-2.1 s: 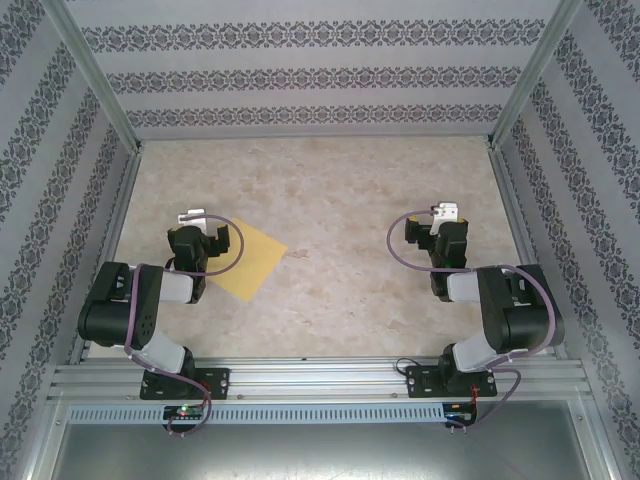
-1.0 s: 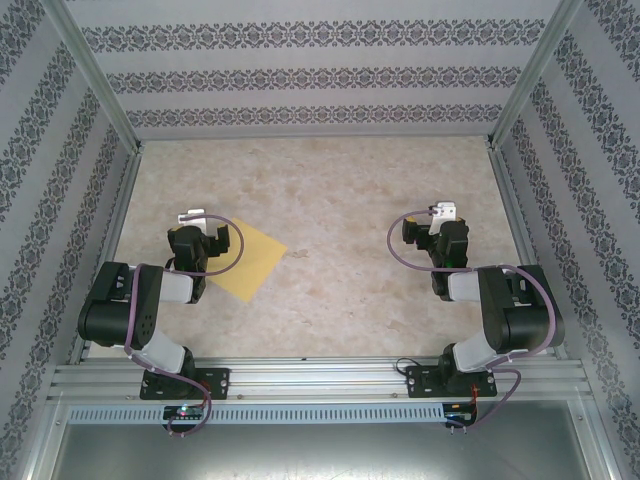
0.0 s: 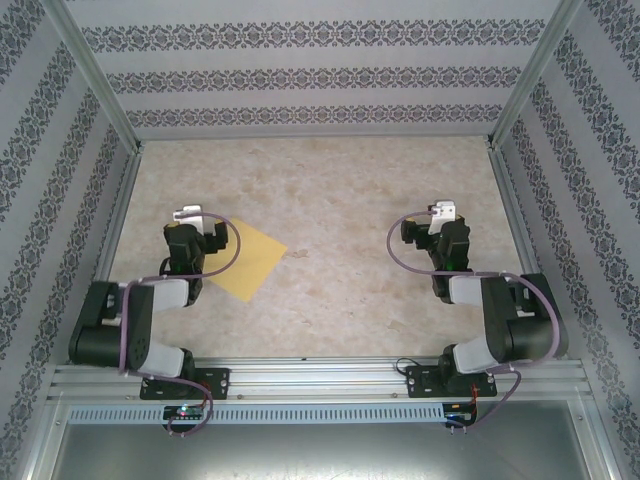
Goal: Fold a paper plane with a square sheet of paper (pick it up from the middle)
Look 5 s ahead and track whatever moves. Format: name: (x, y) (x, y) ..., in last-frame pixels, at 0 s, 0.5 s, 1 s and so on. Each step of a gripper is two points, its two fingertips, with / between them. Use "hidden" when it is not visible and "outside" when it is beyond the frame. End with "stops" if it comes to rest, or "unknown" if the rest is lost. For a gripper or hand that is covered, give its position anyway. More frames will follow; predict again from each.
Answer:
yellow square paper sheet: (240, 259) (240, 259) (240, 259) (251, 258) (269, 256) (273, 256) (273, 256) (276, 258) (290, 265) (309, 269) (325, 266)
robot's left gripper: (181, 223)/(217, 221) (184, 210)/(215, 194) (223, 250)/(251, 235) (232, 277)/(260, 262) (262, 280)/(288, 262) (254, 266)/(283, 249) (208, 275)/(240, 260) (200, 278)/(233, 262) (202, 279)/(236, 267) (213, 283)/(246, 272) (218, 284)/(250, 275)
robot's right gripper: (410, 217)/(444, 216) (420, 194)/(449, 208) (359, 243)/(385, 252) (358, 257)/(385, 265) (349, 268)/(377, 275) (328, 274)/(356, 279) (285, 267)/(312, 271) (258, 269)/(284, 270) (301, 280)/(326, 281) (303, 260)/(326, 261) (315, 259)/(338, 263)

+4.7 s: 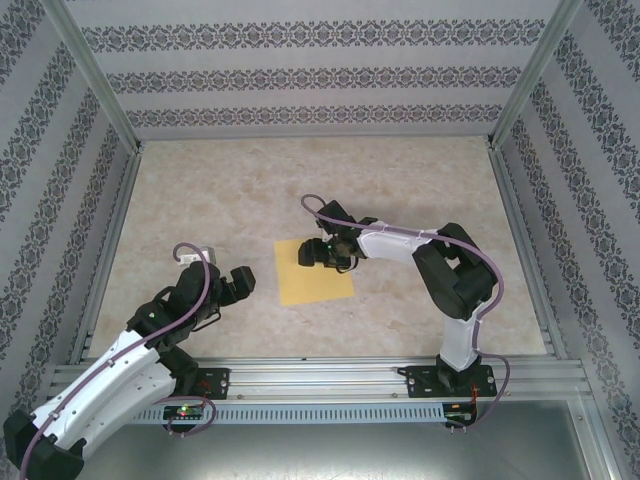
yellow square paper sheet: (313, 270) (333, 264) stops
robot's left gripper: (215, 284)/(248, 274) (221, 284)/(253, 274) (225, 283)/(258, 273) (229, 272)/(261, 261) (225, 274)/(257, 262) (209, 276)/(241, 258) (223, 266)/(253, 248) (246, 245)/(278, 232) (241, 251)/(271, 237) stops
robot's right gripper: (304, 261)/(327, 263) (325, 254)/(347, 259) (333, 254)/(355, 262) (325, 245)/(351, 254) (330, 246)/(358, 254) (335, 257)/(363, 264) (329, 266)/(358, 271) (332, 259)/(367, 263) (321, 263)/(355, 261) (318, 266)/(351, 264) (316, 256)/(350, 253)

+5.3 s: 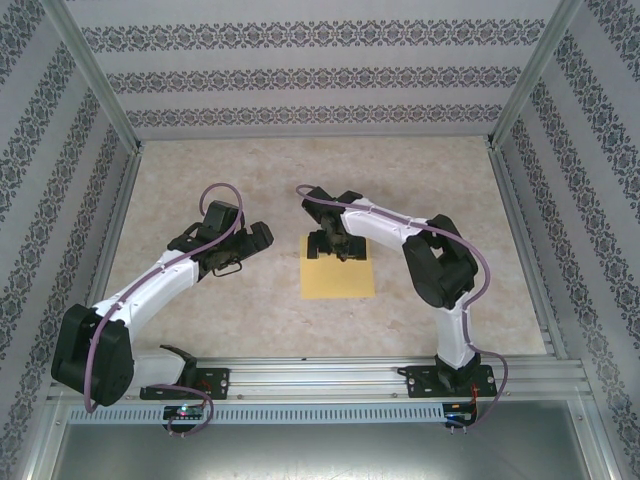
yellow square paper sheet: (336, 266) (336, 266) (337, 266) (333, 263) (317, 251) (308, 250) (316, 263) (321, 263) stops
robot's left gripper: (235, 252)/(266, 238) (235, 253)/(266, 238) (235, 252)/(266, 238) (235, 253)/(265, 238) (234, 253)/(264, 239) (237, 255)/(268, 240) (241, 255)/(271, 240) (253, 256)/(282, 242) stops
robot's right gripper: (320, 256)/(353, 258) (319, 263)/(352, 264) (321, 264)/(351, 264) (324, 263)/(343, 263) (311, 245)/(323, 249) (307, 248)/(317, 256) (318, 256)/(337, 264) (329, 257)/(351, 265) (327, 262)/(351, 270) stops

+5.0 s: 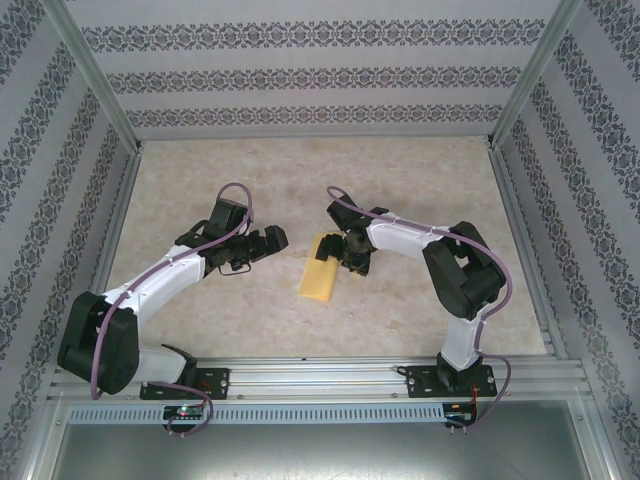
robot's left gripper: (255, 256)/(284, 243) (255, 256)/(284, 243) (255, 255)/(284, 243) (260, 254)/(281, 245) (276, 253)/(295, 245) (288, 258)/(292, 256) (305, 259)/(305, 259) (310, 261)/(311, 261) stops
robot's right gripper: (325, 260)/(352, 270) (326, 261)/(352, 271) (326, 260)/(352, 271) (326, 261)/(352, 271) (326, 261)/(352, 271) (326, 261)/(352, 271) (326, 261)/(352, 271) (326, 261)/(352, 271) (325, 260)/(352, 270) (332, 251)/(339, 255) (322, 265)/(323, 265)

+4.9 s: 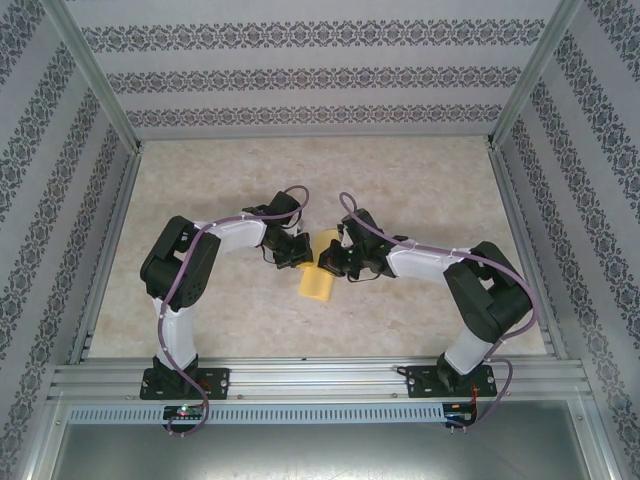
robot's right gripper: (319, 266)/(320, 266) (327, 266)/(327, 266) (333, 276)/(334, 276) (332, 273)/(332, 273) (330, 284)/(330, 284) (324, 285)/(324, 286) (326, 291)/(326, 292) (320, 294)/(321, 294) (322, 299)/(322, 299) (319, 291)/(320, 291) (321, 299)/(322, 299)

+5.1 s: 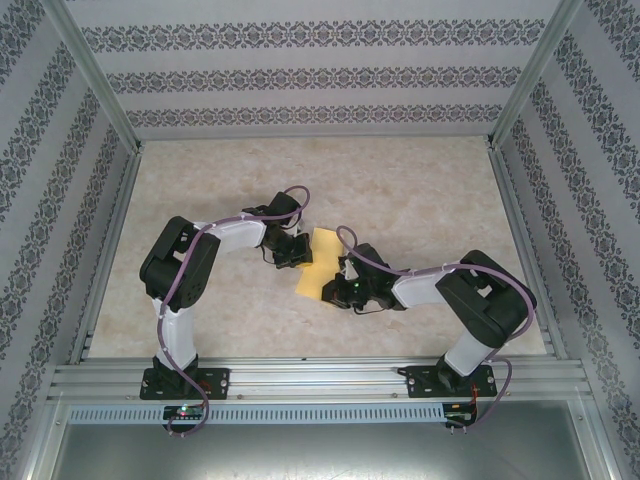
robot's right gripper: (321, 299)/(322, 299) (327, 268)/(328, 269) (331, 271)/(332, 272) (331, 255)/(332, 256) (328, 256)/(329, 256) (330, 257)/(331, 258) (334, 261)/(335, 261) (335, 254)/(335, 255) (336, 248)/(337, 249) (340, 250)/(341, 251) (339, 236)/(340, 236)

